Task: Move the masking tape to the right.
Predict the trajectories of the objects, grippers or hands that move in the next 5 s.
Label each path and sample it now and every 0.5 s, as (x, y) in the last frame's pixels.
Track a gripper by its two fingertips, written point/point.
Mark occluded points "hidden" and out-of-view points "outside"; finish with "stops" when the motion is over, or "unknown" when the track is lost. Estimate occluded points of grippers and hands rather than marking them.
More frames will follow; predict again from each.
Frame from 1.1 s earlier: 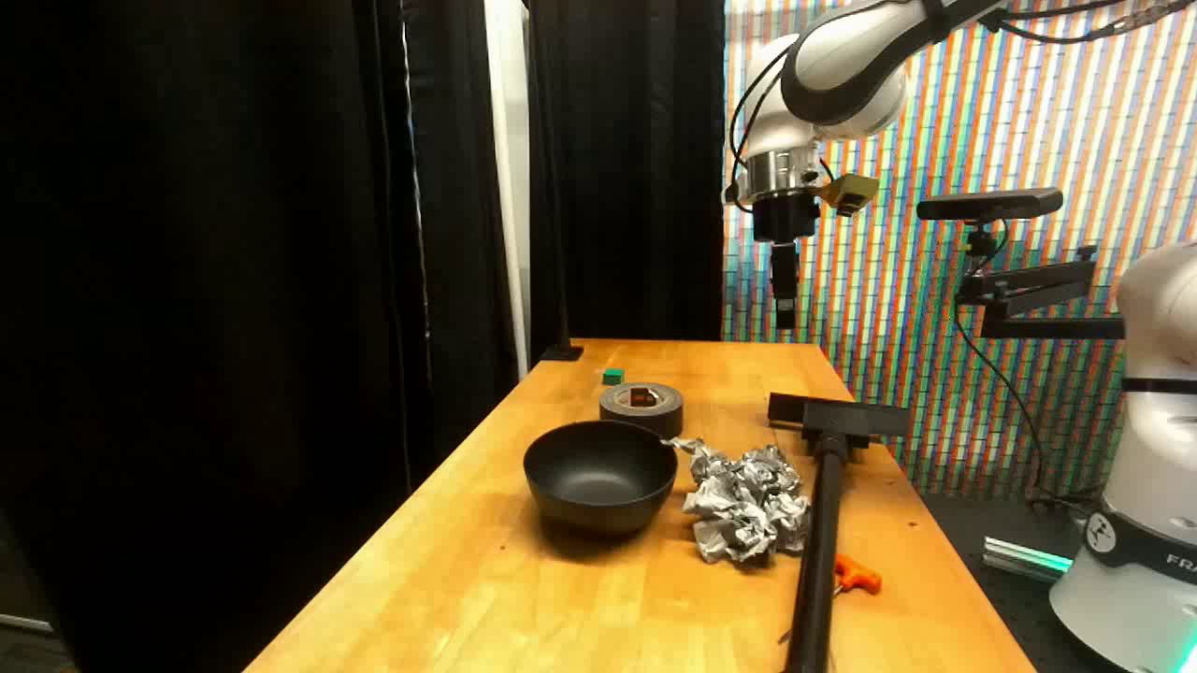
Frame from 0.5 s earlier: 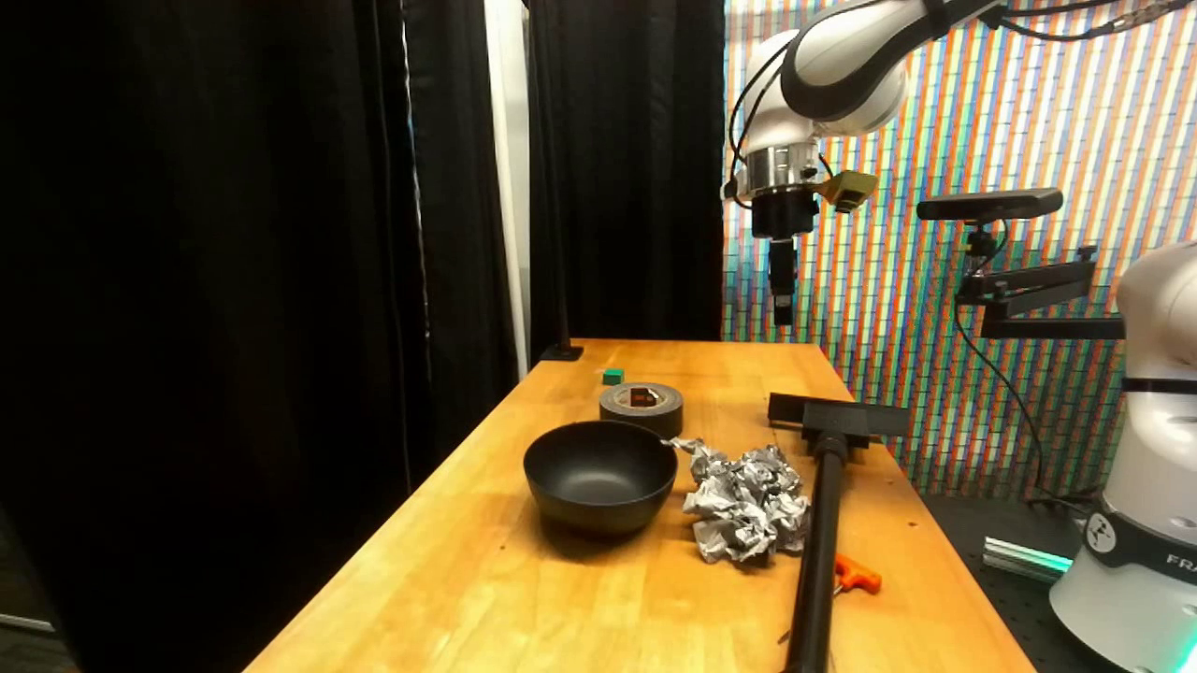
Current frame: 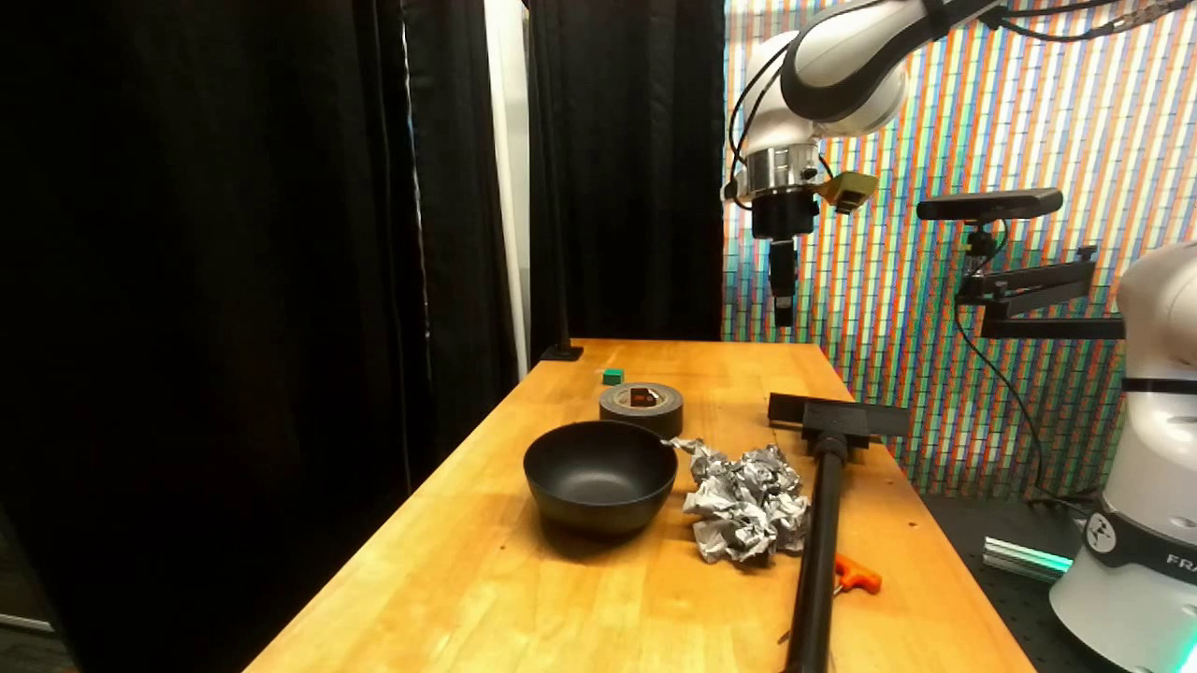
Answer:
gripper: (785, 320)/(785, 327) (763, 304)/(764, 312) (700, 287)/(698, 297) (667, 310)/(663, 324) (679, 334)/(674, 349) (680, 358)/(677, 374) (671, 367)/(668, 384) (657, 370)/(654, 388) (644, 380)/(640, 398) (641, 390)/(638, 403) (641, 396)/(639, 403)

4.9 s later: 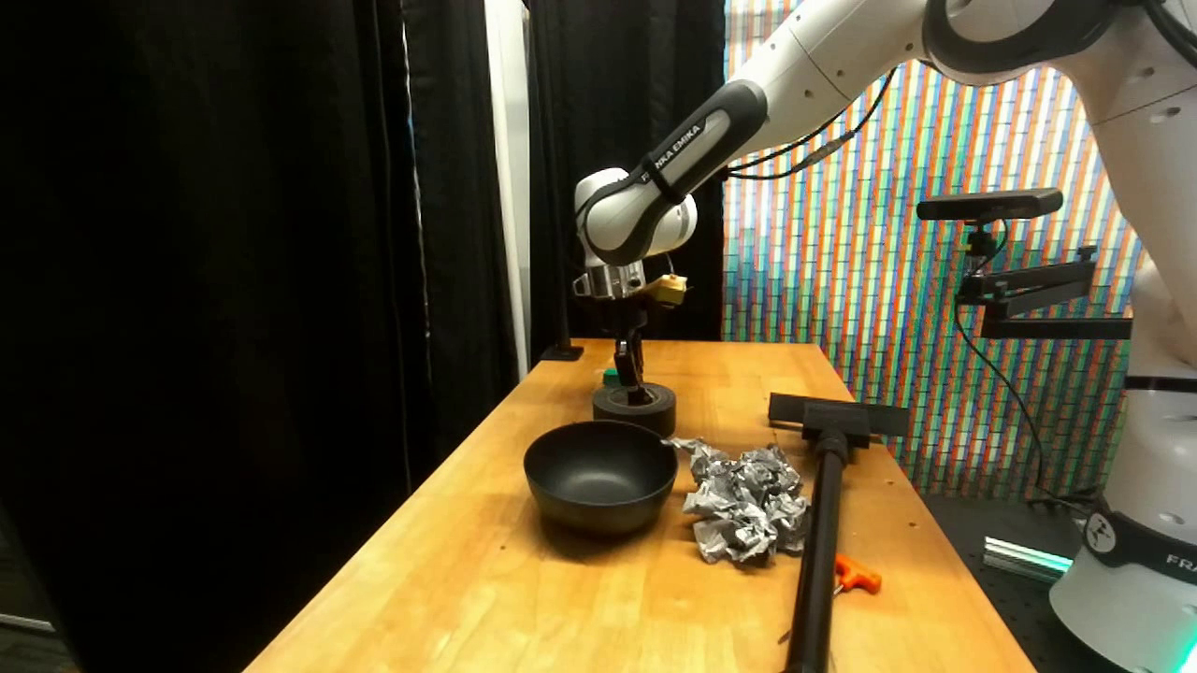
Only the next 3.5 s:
dark gray tape roll: (634, 411) (641, 403) (663, 389) (682, 379) stops
gripper: (640, 397)/(638, 403) (648, 390)/(646, 396) (675, 377)/(670, 382) (698, 368)/(693, 373) (704, 366)/(698, 371) stops

